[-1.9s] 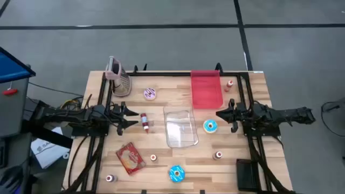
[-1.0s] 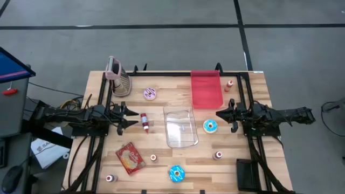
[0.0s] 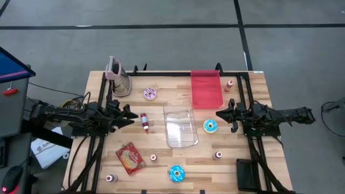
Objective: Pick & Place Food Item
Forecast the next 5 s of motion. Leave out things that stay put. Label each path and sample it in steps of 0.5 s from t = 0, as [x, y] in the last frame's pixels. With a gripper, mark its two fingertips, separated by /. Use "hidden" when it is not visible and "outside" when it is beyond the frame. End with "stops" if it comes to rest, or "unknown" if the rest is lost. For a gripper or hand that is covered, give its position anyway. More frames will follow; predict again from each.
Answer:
robot's left gripper: [139, 118]/[135, 122] [145, 117]/[144, 118] [146, 109]/[144, 109] [140, 98]/[139, 99] [138, 87]/[137, 91] [139, 106]/[141, 113] [137, 127]/[138, 134] [138, 129]/[139, 137] [136, 133]/[136, 141] stops
robot's right gripper: [215, 114]/[215, 113] [216, 112]/[216, 111] [233, 92]/[232, 91] [228, 97]/[226, 96] [221, 102]/[222, 100] [227, 112]/[231, 107] [222, 119]/[224, 111] [213, 131]/[213, 124] [209, 135]/[209, 128] stops

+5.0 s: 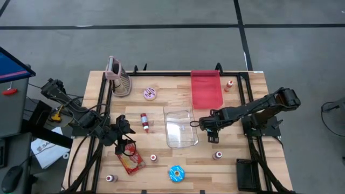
robot's left gripper: [135, 133]/[136, 142] [136, 134]/[136, 142] [136, 134]/[136, 142] [136, 133]/[137, 141] [137, 131]/[138, 139] [139, 129]/[140, 138] [139, 129]/[140, 138] [141, 128]/[141, 137] stops
robot's right gripper: [209, 134]/[209, 126] [209, 134]/[210, 127] [210, 134]/[211, 127] [204, 131]/[205, 127] [217, 131]/[220, 127] [236, 148]/[239, 146] [241, 169]/[244, 167] [243, 183]/[247, 180] [247, 187]/[251, 184] [251, 188]/[254, 184] [254, 192]/[257, 186]

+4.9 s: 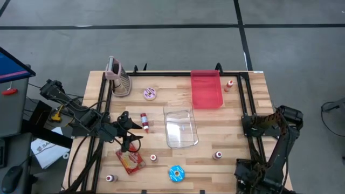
robot's left gripper: [143, 129]/[143, 137] [143, 129]/[143, 137] [143, 129]/[143, 138] [142, 138]/[140, 147] [137, 146]/[135, 156] [136, 151]/[132, 161] [133, 156]/[127, 166] [130, 157]/[124, 167] stops
robot's right gripper: [253, 190]/[256, 185] [253, 192]/[257, 186] [233, 177]/[237, 171] [196, 175]/[199, 170] [179, 189]/[182, 185] [175, 188]/[179, 182] [168, 181]/[174, 178] [173, 175]/[179, 172] [179, 177]/[185, 175] [177, 173]/[184, 170] [177, 174]/[184, 170]

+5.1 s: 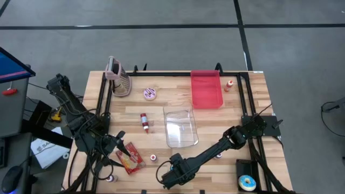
blue striped donut: [177, 172] [177, 172] hidden hidden [178, 172] [178, 172] [178, 172] [178, 172] [177, 172] [177, 169] [188, 162]
robot's right gripper: [177, 174]/[184, 170] [178, 173]/[184, 170] [178, 172]/[184, 169] [179, 172]/[184, 169] [179, 173]/[183, 171] [180, 173]/[184, 171] [180, 173]/[184, 171] [180, 173]/[183, 172] [179, 173]/[182, 172] [179, 168]/[182, 167] [189, 159]/[192, 158]

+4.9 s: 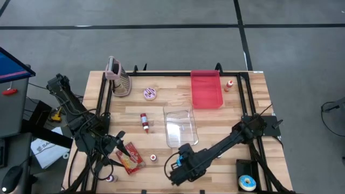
blue striped donut: [184, 162] [205, 161] [225, 160] [242, 166] [248, 174] [249, 177] stops
robot's left gripper: [130, 157]/[124, 167] [130, 157]/[124, 167] [131, 156]/[125, 166] [133, 152]/[128, 162] [133, 151]/[129, 161] [137, 156]/[133, 166] [142, 163]/[139, 173] [142, 164]/[139, 174] [142, 164]/[139, 174] [143, 162]/[140, 172] [153, 127]/[154, 136]
robot's right gripper: [188, 160]/[190, 159] [200, 153]/[202, 152] [229, 152]/[231, 152] [251, 166]/[254, 166] [255, 173]/[258, 172] [254, 178]/[256, 176] [254, 176]/[256, 175] [251, 177]/[255, 174] [251, 178]/[256, 175] [233, 165]/[237, 162] [204, 135]/[207, 132]

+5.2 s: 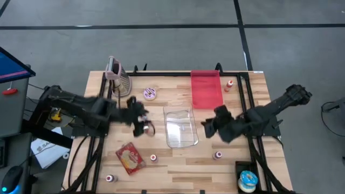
purple striped donut: [150, 94] [150, 94] [150, 94] [150, 94] [150, 94] [149, 94] [149, 94] [149, 94] [152, 93] [163, 90] [175, 90]
robot's left gripper: [149, 111]/[151, 120] [144, 88]/[150, 93] [142, 82]/[149, 86] [140, 87]/[147, 90] [141, 91]/[147, 95] [141, 88]/[147, 92] [143, 90]/[150, 94] [143, 91]/[150, 94] [150, 92]/[153, 93] [162, 89]/[165, 90] [174, 85]/[177, 86]
robot's right gripper: [202, 122]/[205, 120] [210, 100]/[213, 98] [213, 97]/[215, 96] [212, 98]/[215, 96] [210, 98]/[212, 97] [210, 98]/[212, 97] [210, 98]/[212, 97] [210, 98]/[212, 97] [210, 98]/[212, 97] [210, 98]/[212, 97] [200, 94]/[204, 93]

